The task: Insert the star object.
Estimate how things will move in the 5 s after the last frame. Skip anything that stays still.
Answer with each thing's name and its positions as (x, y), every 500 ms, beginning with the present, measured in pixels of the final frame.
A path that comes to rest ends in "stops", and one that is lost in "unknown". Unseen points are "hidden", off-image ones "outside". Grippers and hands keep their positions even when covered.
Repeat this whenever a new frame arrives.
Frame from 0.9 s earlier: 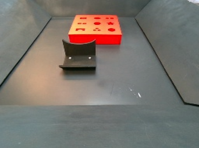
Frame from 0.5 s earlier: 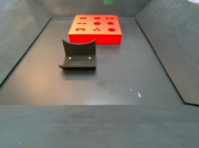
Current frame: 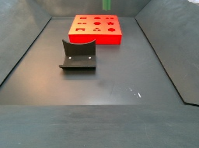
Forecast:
green star peg: (106, 5) (105, 6) (105, 7) (107, 7) (109, 9) (110, 10) (111, 11) (112, 12) stops

